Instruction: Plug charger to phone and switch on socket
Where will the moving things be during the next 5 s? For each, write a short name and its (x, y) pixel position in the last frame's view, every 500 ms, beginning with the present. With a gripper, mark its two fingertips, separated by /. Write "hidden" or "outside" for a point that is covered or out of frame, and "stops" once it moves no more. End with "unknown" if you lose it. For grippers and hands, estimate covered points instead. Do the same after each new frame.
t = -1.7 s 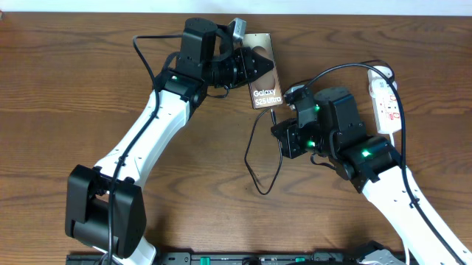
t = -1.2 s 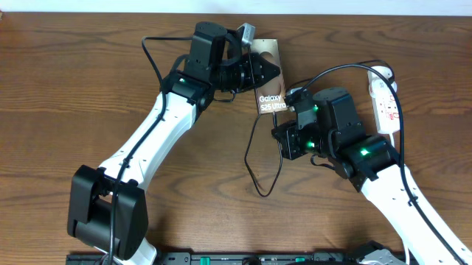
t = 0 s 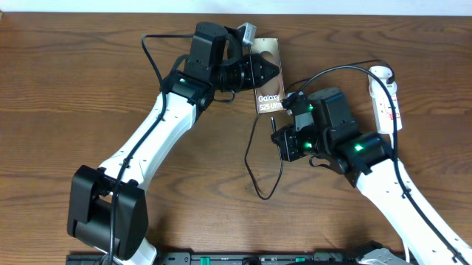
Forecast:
Galaxy smartphone: (267, 76) (266, 80) (266, 82) (268, 84) (266, 84) (262, 83) (261, 83) (256, 81) (250, 80) (244, 85) (240, 98)
robot's left gripper: (279, 70)/(280, 70) (274, 74)/(275, 74) (281, 79)/(282, 79) (279, 79)/(280, 79) (278, 79)/(279, 79) (274, 78)/(275, 78) (270, 79)/(271, 79) (276, 83)/(277, 83) (261, 75)/(261, 75) (257, 84)/(258, 83) (250, 96)/(251, 95)
robot's right gripper: (273, 137)/(273, 137) (274, 138)/(274, 138) (271, 141)/(271, 141) (275, 141)/(275, 141) (274, 139)/(274, 139) (272, 133)/(272, 133) (271, 132)/(271, 132) (271, 127)/(271, 127) (265, 138)/(265, 138) (264, 134)/(264, 134) (262, 143)/(262, 143)

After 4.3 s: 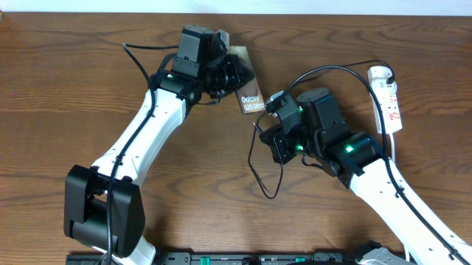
Galaxy smartphone: (246, 79) (242, 92) (237, 103) (233, 113) (231, 122) (235, 127) (236, 127) (237, 124) (238, 121) (240, 119) (241, 116)
robot's left gripper: (254, 75)/(255, 75) (257, 88)/(258, 87) (242, 100)/(243, 99) (234, 117)/(235, 117) (238, 122)/(239, 121) (236, 122)/(237, 121) (238, 123)/(239, 122) (241, 120)/(242, 119) (245, 117)/(246, 117) (248, 116)/(249, 115) (250, 114)/(251, 114)
robot's right gripper: (262, 136)/(262, 136) (262, 141)/(262, 141) (267, 146)/(267, 146) (262, 154)/(262, 154) (261, 160)/(261, 160) (266, 167)/(266, 167) (259, 165)/(259, 165) (258, 163)/(258, 163) (258, 162)/(258, 162) (260, 161)/(260, 161) (261, 159)/(261, 159)

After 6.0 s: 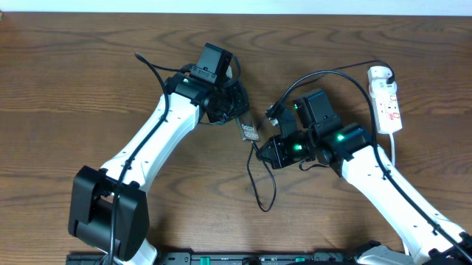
Galaxy smartphone: (242, 111) (240, 109) (240, 108) (240, 107) (243, 109) (256, 120) (260, 115) (275, 97) (279, 95) (279, 93) (277, 88)
robot's left gripper: (249, 109)/(250, 109) (248, 108)/(249, 108) (246, 108)/(247, 108) (248, 107)/(249, 106) (252, 110)/(253, 109) (270, 123)/(272, 123) (268, 117)/(269, 116) (293, 94)/(293, 94) (295, 97)/(295, 97) (296, 95)/(296, 96) (292, 90)/(295, 92)
robot's right gripper: (258, 153)/(258, 153) (257, 151)/(257, 151) (257, 148)/(257, 148) (256, 147)/(256, 147) (248, 141)/(260, 138) (257, 125)/(277, 120) (280, 114)/(299, 114) (292, 118)/(300, 114) (275, 122)/(280, 114) (269, 113)/(273, 108) (272, 109)/(272, 109)

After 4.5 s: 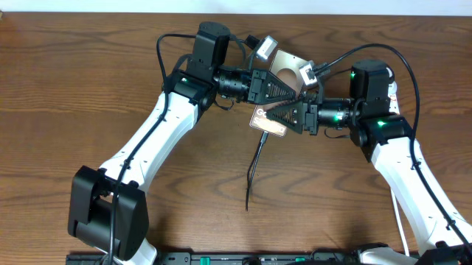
Galaxy smartphone: (279, 93) (277, 88) (273, 91) (275, 94) (274, 105) (263, 115) (250, 113) (245, 102) (240, 105) (237, 105) (235, 106)
black charger cable: (286, 131) (286, 130) (285, 131) (286, 132) (285, 135) (283, 137) (277, 134) (273, 132) stops
robot's left gripper: (296, 95)/(296, 96) (292, 90)/(295, 92) (280, 78)/(292, 81) (236, 54)/(250, 52) (233, 52)/(246, 50) stops
robot's right gripper: (269, 113)/(273, 108) (272, 109)/(272, 109) (269, 109)/(269, 109) (274, 111)/(274, 111) (272, 120)/(272, 120) (261, 129)/(261, 129) (248, 125)/(248, 125) (242, 114)/(242, 114) (236, 119)/(236, 119) stops

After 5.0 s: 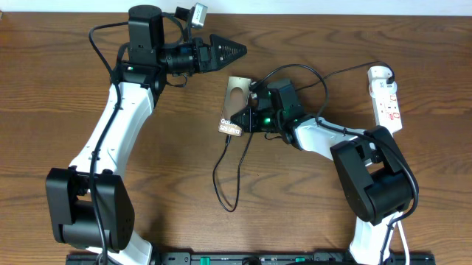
robot's right gripper: (234, 120)/(236, 120) (235, 124)/(243, 125) (230, 116)/(249, 117) (238, 107)/(266, 103) (299, 113)/(334, 110) (329, 113)/(365, 115) (362, 108)/(397, 119) (402, 102)/(435, 120) (402, 93)/(431, 111) (395, 97)/(423, 116) (396, 95)/(424, 114)

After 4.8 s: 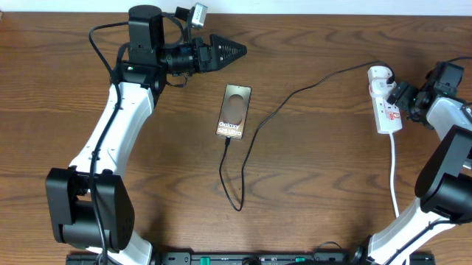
robot's right gripper: (396, 96)/(424, 114) (396, 95)/(424, 113) (395, 95)/(423, 113) (394, 96)/(422, 114) (388, 100)/(416, 119) (371, 110)/(400, 124) (378, 112)/(410, 125) stops

